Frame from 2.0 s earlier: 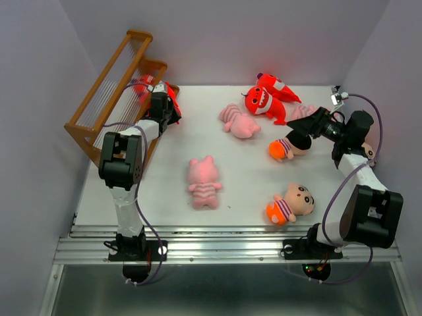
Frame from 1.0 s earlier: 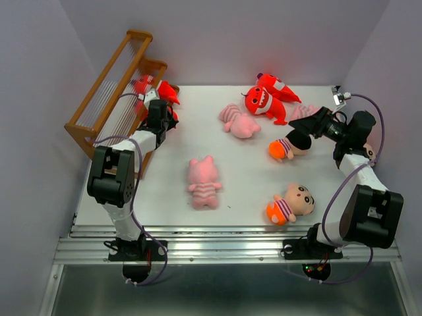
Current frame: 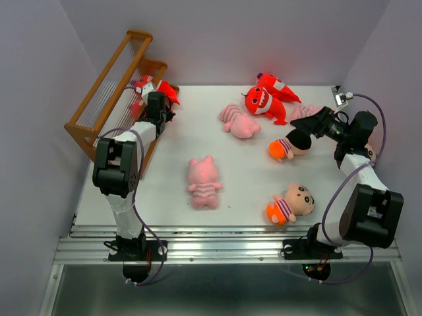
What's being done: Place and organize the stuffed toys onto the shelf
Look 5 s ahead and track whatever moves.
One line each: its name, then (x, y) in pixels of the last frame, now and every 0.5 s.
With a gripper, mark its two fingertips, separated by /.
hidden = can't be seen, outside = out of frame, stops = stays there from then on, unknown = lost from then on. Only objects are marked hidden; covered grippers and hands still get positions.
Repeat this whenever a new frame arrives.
robot's left gripper: (167, 112)/(167, 112) (166, 113)/(166, 113) (164, 111)/(164, 111) (164, 112)/(164, 112) (162, 118)/(171, 114) (158, 124)/(175, 116) (164, 118)/(166, 117) (164, 117)/(164, 117) (161, 118)/(161, 118) (157, 118)/(157, 118) (153, 110)/(153, 110)

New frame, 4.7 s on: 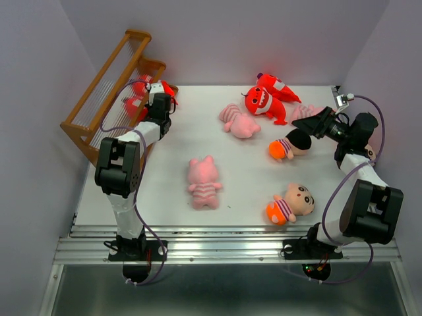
robot's left gripper: (155, 116)/(156, 116) (154, 111)/(154, 111) (157, 111)/(157, 111) (154, 113)/(162, 112) (153, 115)/(170, 112) (158, 114)/(177, 112) (164, 108)/(185, 107) (171, 117)/(191, 122) (166, 123)/(187, 130) (162, 123)/(183, 130) (168, 127)/(188, 134)
robot's right gripper: (293, 121)/(297, 123) (293, 121)/(298, 123) (293, 121)/(298, 123) (294, 121)/(299, 123) (295, 120)/(300, 123) (296, 120)/(300, 123) (294, 124)/(302, 125) (300, 125)/(317, 119) (290, 104)/(306, 98) (250, 107)/(263, 95) (260, 99)/(260, 99)

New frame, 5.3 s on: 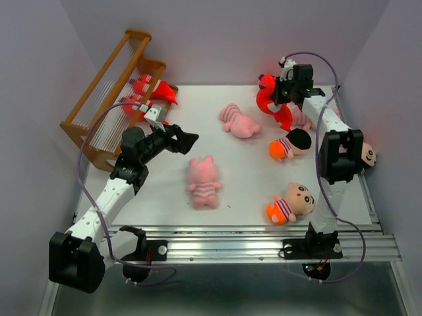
red shark plush: (274, 106) (284, 122) (283, 124) (282, 124) (282, 125) (282, 125) (281, 125) (279, 126) (271, 125) (242, 128) (199, 134)
robot's left gripper: (181, 128)/(198, 135) (243, 137)/(260, 144) (266, 145)/(285, 151) (267, 147)/(286, 152) (269, 150)/(285, 155) (271, 154)/(282, 157) (266, 150)/(278, 152) (262, 148)/(271, 150) (263, 151)/(265, 151) (240, 137)/(242, 137) (209, 135)/(211, 134)
robot's right gripper: (272, 98)/(272, 98) (294, 106)/(294, 106) (289, 118)/(289, 118) (287, 121)/(287, 121) (288, 121)/(288, 121) (288, 123)/(288, 123) (288, 122)/(288, 122) (288, 124)/(288, 124) (286, 122)/(287, 128) (288, 118)/(298, 128) (292, 124)/(305, 132)

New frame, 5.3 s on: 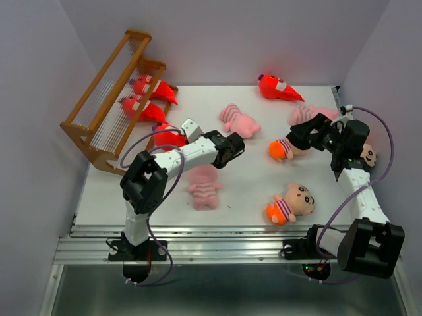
red shark plush: (173, 138) (161, 135) (155, 134) (150, 133) (145, 131) (137, 129) (133, 126) (131, 124) (131, 124) (131, 126) (130, 130)
robot's left gripper: (192, 146)/(194, 144) (179, 145)/(180, 143) (173, 144)/(174, 142) (168, 142)/(170, 140) (161, 137)/(162, 135) (152, 136)/(153, 135) (150, 135)/(151, 134) (151, 133)/(152, 132) (153, 133)/(154, 132) (151, 138)/(156, 133) (150, 144)/(159, 133)

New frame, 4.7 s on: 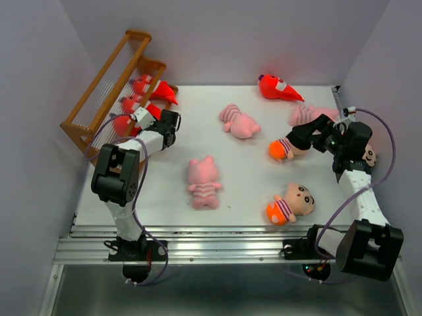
red shark plush: (278, 88) (278, 88) (278, 88) (278, 88) (278, 88) (278, 88) (278, 88) (278, 87) (280, 79) (286, 101) (280, 132)
robot's left gripper: (150, 142)/(158, 134) (149, 142)/(159, 131) (148, 143)/(162, 130) (154, 139)/(172, 130) (163, 109)/(185, 110) (159, 129)/(180, 131) (158, 147)/(178, 147) (158, 146)/(178, 144) (181, 148)/(198, 148) (232, 145)/(251, 145) (255, 143)/(273, 139)
robot's right gripper: (294, 127)/(306, 135) (294, 127)/(306, 135) (294, 127)/(306, 135) (292, 129)/(305, 134) (286, 132)/(298, 127) (295, 95)/(309, 97) (270, 92)/(287, 84) (277, 91)/(278, 90) (280, 84)/(280, 84) (288, 105)/(288, 105) (284, 139)/(284, 139)

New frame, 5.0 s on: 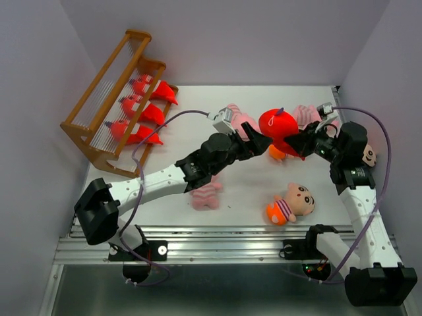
red shark plush: (280, 132) (278, 142) (256, 155) (248, 175) (254, 183) (257, 181) (257, 163) (251, 147) (251, 140) (254, 136) (255, 134)
robot's left gripper: (253, 143)/(271, 139) (273, 141)/(273, 141) (240, 152)/(240, 152) (242, 173)/(242, 173) (251, 182)/(251, 182) (248, 169)/(251, 179) (230, 161)/(243, 176) (233, 170)/(250, 180) (233, 162)/(250, 170) (233, 154)/(249, 162) (241, 157)/(244, 158)
robot's right gripper: (285, 137)/(285, 137) (280, 153)/(281, 152) (276, 162)/(289, 145) (272, 171)/(273, 152) (265, 187)/(261, 167) (261, 173)/(261, 173) (261, 150)/(261, 149) (258, 130)/(258, 130) (258, 130)/(259, 130) (266, 121)/(266, 121) (265, 121)/(265, 121)

